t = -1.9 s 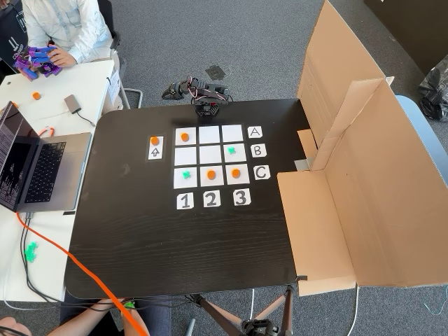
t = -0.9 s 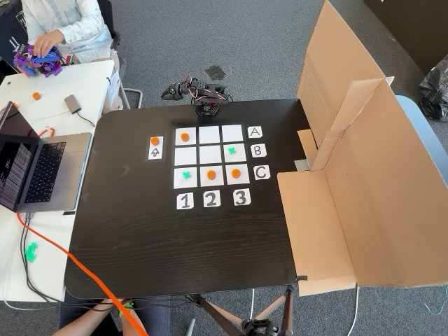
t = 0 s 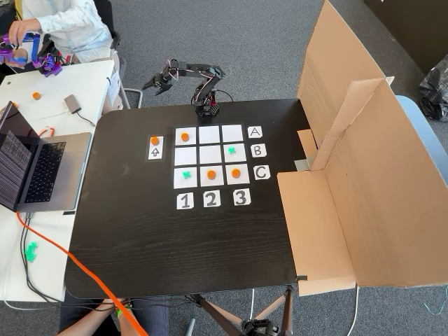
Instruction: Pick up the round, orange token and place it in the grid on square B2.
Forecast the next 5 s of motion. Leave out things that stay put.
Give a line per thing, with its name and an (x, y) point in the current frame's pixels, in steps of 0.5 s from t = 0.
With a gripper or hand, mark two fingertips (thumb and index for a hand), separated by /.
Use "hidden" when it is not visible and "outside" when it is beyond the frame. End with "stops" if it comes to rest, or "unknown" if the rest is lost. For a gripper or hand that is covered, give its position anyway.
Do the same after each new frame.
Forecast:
round orange token: (155, 141) (155, 141) (155, 141) (155, 141) (155, 141) (155, 141) (155, 140) (153, 135) (151, 129) (149, 124) (158, 127)
black robot gripper: (142, 90)/(155, 95) (138, 107)/(156, 108) (136, 125)/(157, 121) (139, 139)/(158, 131) (142, 146)/(160, 137) (144, 148)/(160, 139) (150, 144)/(160, 140) (149, 139)/(157, 135) (146, 133)/(155, 130) (144, 128)/(153, 125) (154, 131)/(161, 127)
human hand on the left: (17, 56)/(18, 66) (14, 62)/(8, 70) (11, 69)/(2, 75) (12, 76)/(3, 82) (14, 78)/(4, 86) (15, 80)/(5, 87) (14, 80)/(8, 89) (12, 76)/(7, 84) (10, 71)/(4, 78) (8, 66)/(1, 73) (13, 67)/(6, 74)
human hand on the right: (18, 39)/(11, 43) (11, 44)/(4, 48) (6, 50)/(0, 54) (5, 56)/(0, 62) (5, 59)/(0, 65) (5, 61)/(0, 67) (5, 61)/(0, 68) (6, 56)/(0, 63) (7, 51)/(0, 56) (8, 46)/(1, 51) (11, 43)/(3, 48)

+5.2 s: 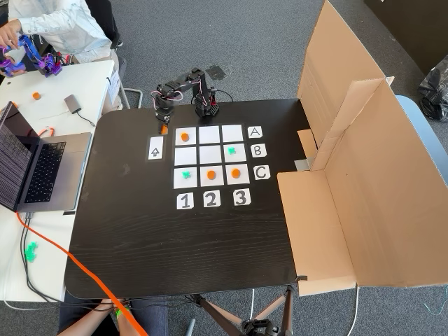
round orange token: (163, 129) (194, 137) (202, 146) (206, 150) stops
black robot gripper: (160, 134)/(167, 129) (194, 143)/(195, 137) (202, 150)/(203, 145) (205, 156)/(206, 149) (206, 160)/(206, 150) (195, 145)/(196, 137) (167, 115)/(170, 112) (157, 97)/(160, 97) (161, 94)/(163, 95) stops
human hand on the left: (15, 67)/(8, 76) (28, 70)/(24, 79) (33, 74)/(30, 84) (34, 75)/(31, 86) (34, 75)/(30, 86) (29, 71)/(29, 80) (24, 67)/(25, 75) (28, 68)/(26, 75) (31, 69)/(29, 77) outside outside
human hand on the right: (13, 42)/(4, 46) (24, 43)/(14, 49) (28, 51)/(18, 57) (29, 52)/(19, 59) (28, 49)/(18, 56) (28, 40)/(18, 46) (31, 38)/(23, 45) (35, 45)/(29, 52) (44, 21)/(37, 34) (76, 36)/(72, 45) (91, 56)/(92, 62)

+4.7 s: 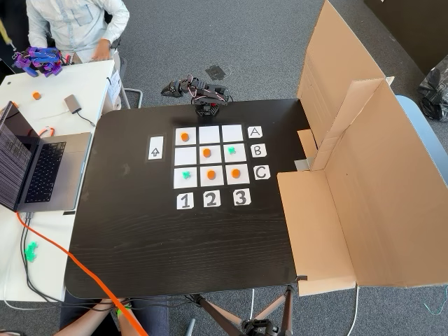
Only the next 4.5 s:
human hand on the left: outside outside outside outside (8, 77)/(3, 83) (7, 71)/(1, 75) (30, 57)/(25, 60) (46, 50)/(42, 52) outside outside
human hand on the right: (94, 57)/(93, 62) (90, 56)/(91, 62) (89, 54)/(90, 62) (76, 52)/(74, 62) (81, 58)/(78, 64) (100, 51)/(102, 58) (108, 46)/(113, 53) (109, 45)/(115, 52) outside outside

